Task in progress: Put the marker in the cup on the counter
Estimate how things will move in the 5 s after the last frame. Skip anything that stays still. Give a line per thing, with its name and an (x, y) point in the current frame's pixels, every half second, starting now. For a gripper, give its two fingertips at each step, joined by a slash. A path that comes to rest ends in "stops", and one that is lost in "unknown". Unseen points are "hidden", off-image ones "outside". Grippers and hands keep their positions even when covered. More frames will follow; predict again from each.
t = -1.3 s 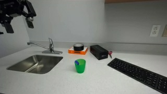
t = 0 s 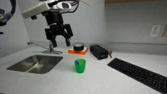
blue-capped marker: (79, 66) (79, 66) (79, 66) (79, 66) (80, 65) (81, 61) (83, 58) (83, 54) (75, 50) (73, 58) (71, 64)
green plastic cup: (80, 66) (80, 66) (80, 66) (80, 66) (81, 66) (84, 66) (86, 66) (89, 66) stops
black robot gripper: (55, 47)/(69, 46) (59, 49)/(71, 48) (62, 50)/(74, 51) (67, 55)/(78, 56) (71, 58)/(81, 61) (74, 57)/(81, 58) (77, 55)/(82, 56) (78, 52)/(80, 53) (69, 49)/(71, 50) (68, 56)/(73, 56) (67, 59)/(74, 61)

